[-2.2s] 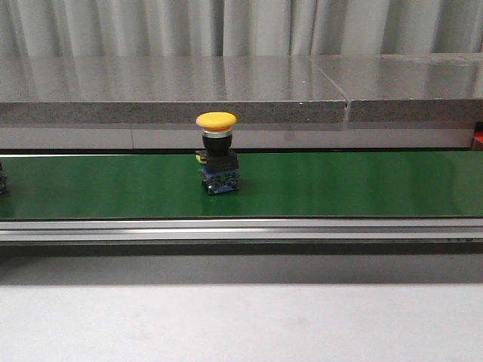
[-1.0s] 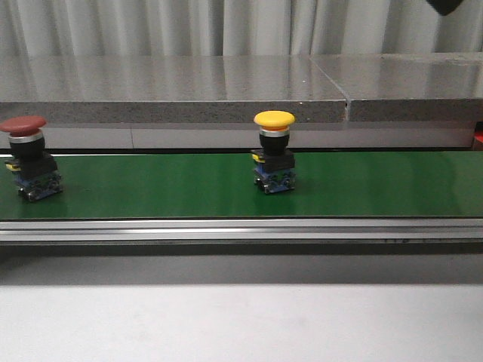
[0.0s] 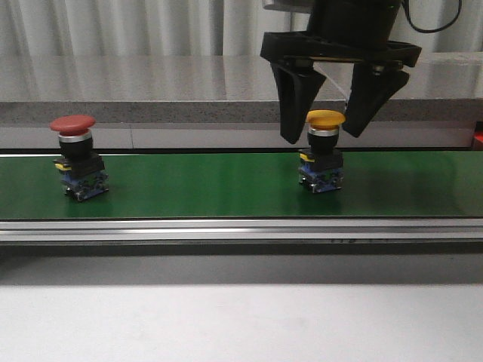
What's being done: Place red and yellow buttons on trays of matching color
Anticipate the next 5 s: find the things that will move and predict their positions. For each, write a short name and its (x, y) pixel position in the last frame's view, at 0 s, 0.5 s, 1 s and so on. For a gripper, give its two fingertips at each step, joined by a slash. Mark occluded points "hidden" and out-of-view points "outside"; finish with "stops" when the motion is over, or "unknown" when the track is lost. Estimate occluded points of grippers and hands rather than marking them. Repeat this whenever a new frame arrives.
yellow push button: (322, 152) (340, 143) (445, 76) hidden hidden hidden hidden hidden hidden hidden hidden
red push button: (79, 158) (99, 158) (123, 158) (144, 157) (165, 157) (191, 157) (217, 157) (238, 157) (259, 156) (281, 156) (305, 156)
robot's right gripper: (299, 132)/(347, 128) (321, 127)/(349, 124) (415, 43)/(452, 41) outside outside outside outside outside outside outside outside

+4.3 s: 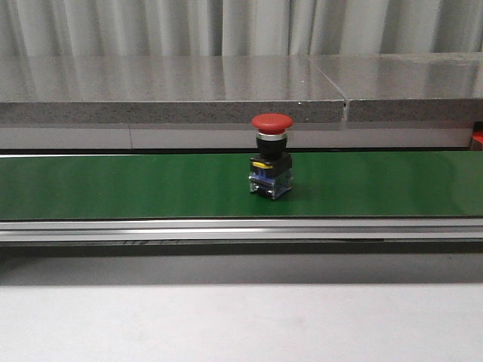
red push button: (272, 156) (295, 156) (319, 155) (341, 155) (365, 155) (390, 147) (417, 134) (444, 121) hidden hidden hidden
robot's right gripper: outside outside outside outside outside (402, 87)/(443, 86) (404, 128)/(431, 125) (416, 102)/(446, 102) outside outside outside

